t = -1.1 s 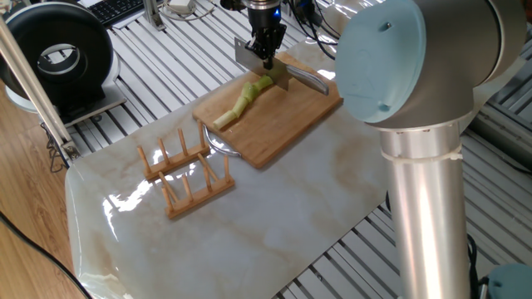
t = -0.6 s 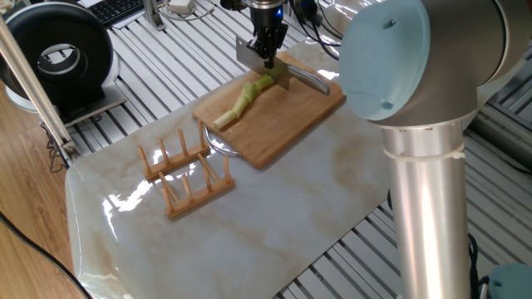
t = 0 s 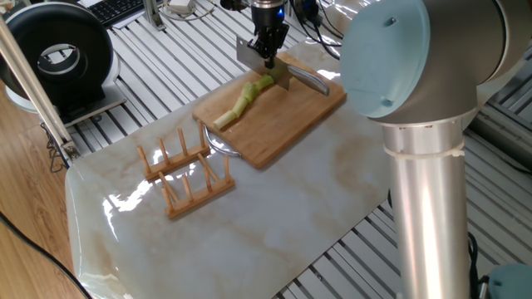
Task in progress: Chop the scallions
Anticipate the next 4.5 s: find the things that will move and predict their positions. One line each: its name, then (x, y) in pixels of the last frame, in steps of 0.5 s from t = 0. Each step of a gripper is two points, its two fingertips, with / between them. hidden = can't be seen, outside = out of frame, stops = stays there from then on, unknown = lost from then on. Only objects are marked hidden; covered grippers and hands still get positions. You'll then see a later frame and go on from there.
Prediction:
steel cleaver: (277, 67) (273, 69) (273, 68) (273, 67) (274, 65) (275, 63) (272, 60) (264, 58) (260, 59) (255, 60)
gripper: (265, 69)/(265, 69) (264, 69)/(264, 69) (265, 69)/(266, 68) (266, 67)/(266, 66) (267, 65)/(268, 65) (267, 64)/(267, 63) (266, 61)/(266, 60) (258, 57)/(259, 57) (251, 56)/(251, 56) (248, 57)/(248, 57)

